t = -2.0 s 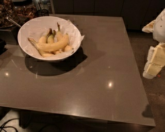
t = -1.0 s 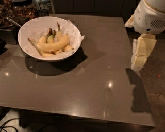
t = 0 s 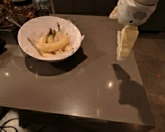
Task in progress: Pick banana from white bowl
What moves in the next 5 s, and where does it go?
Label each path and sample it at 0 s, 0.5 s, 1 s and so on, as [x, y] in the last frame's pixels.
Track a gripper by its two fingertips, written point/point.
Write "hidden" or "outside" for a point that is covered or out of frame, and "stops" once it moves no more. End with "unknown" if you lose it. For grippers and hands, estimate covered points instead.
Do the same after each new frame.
robot gripper: [121, 60]/[110, 17] [108, 52]/[96, 10] [102, 47]/[88, 6] [93, 42]/[78, 3] [84, 39]/[67, 2] [77, 38]/[59, 2] [71, 35]/[52, 1] [62, 31]/[44, 0] [59, 33]/[43, 6] [58, 35]/[46, 17] [58, 35]/[52, 26]

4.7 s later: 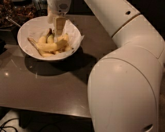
robot gripper: [58, 36]/[49, 22] [58, 35]/[54, 28] [59, 37]/[55, 30] [61, 39]/[56, 30] [63, 42]/[56, 30] [67, 42]/[52, 19] [67, 43]/[51, 17] [66, 44]/[51, 20] [65, 44]/[53, 25] [64, 45]/[54, 29] [64, 46]/[55, 32]

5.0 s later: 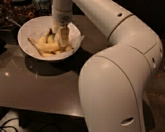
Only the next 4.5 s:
yellow banana: [52, 45] [52, 45] [52, 45] [51, 45] [51, 44] [51, 43] [50, 41] [50, 40] [50, 40] [52, 46]
robot gripper: [64, 46]/[55, 32] [64, 47]/[56, 35] [63, 49]/[56, 37] [63, 50]/[57, 39] [62, 49]/[57, 39] [61, 48]/[57, 40] [61, 46]/[57, 38] [61, 45]/[58, 37] [62, 45]/[59, 37] [65, 52]/[61, 43]

